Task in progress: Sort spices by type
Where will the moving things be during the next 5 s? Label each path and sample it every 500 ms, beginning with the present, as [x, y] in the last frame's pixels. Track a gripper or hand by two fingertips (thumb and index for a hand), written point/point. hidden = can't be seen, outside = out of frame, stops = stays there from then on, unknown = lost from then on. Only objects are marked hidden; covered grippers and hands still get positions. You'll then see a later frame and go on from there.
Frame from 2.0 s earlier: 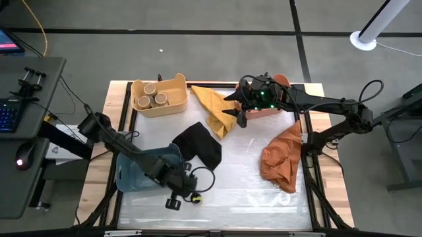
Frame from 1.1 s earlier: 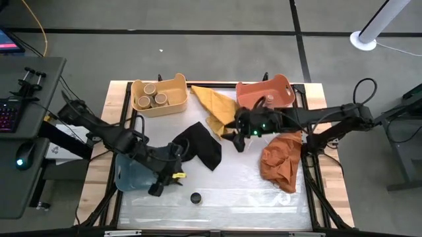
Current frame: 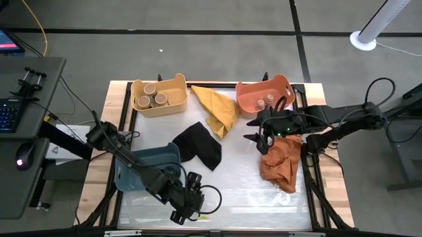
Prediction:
black-lidded spice jar: hidden hidden hidden hidden [199, 201] hidden hidden hidden hidden hidden [146, 176]
robot's left gripper: [201, 193]/[196, 208] [202, 192]/[197, 206] [200, 191]/[195, 205] [200, 194]/[196, 204] [195, 178]/[194, 186] [153, 153]/[156, 161] [135, 170]/[141, 176] [142, 170]/[149, 174] [142, 171]/[150, 176] [141, 169]/[151, 176] [156, 145]/[165, 149]

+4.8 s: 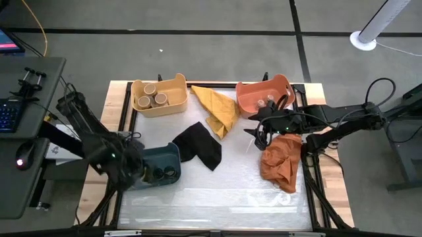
black-lidded spice jar: [158, 174] [158, 174] [158, 174] [158, 174] [158, 175] [156, 180] stops
black-lidded spice jar: [170, 172] [170, 172] [170, 172] [170, 172] [170, 174] [168, 180] [167, 184] stops
robot's left gripper: [146, 162]/[155, 167] [169, 125]/[170, 126] [174, 124]/[174, 124] [170, 131]/[170, 131] [175, 140]/[175, 140] [181, 150]/[181, 150] [192, 118]/[192, 118] [171, 127]/[171, 127] stops
robot's right gripper: [244, 129]/[248, 119] [243, 122]/[249, 113] [239, 126]/[246, 118] [237, 130]/[244, 121] [238, 130]/[244, 121] [238, 130]/[244, 121] [237, 129]/[244, 122] [237, 128]/[244, 122] [260, 146]/[261, 145] [256, 130]/[256, 130] [259, 132]/[259, 132]

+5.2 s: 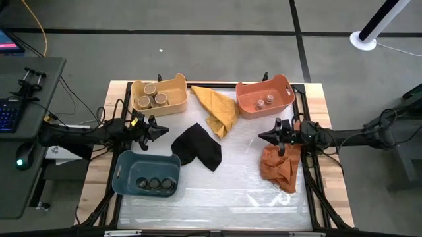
human hand: outside outside outside outside outside outside outside outside outside [9, 165]/[33, 159] [11, 159]/[25, 146]

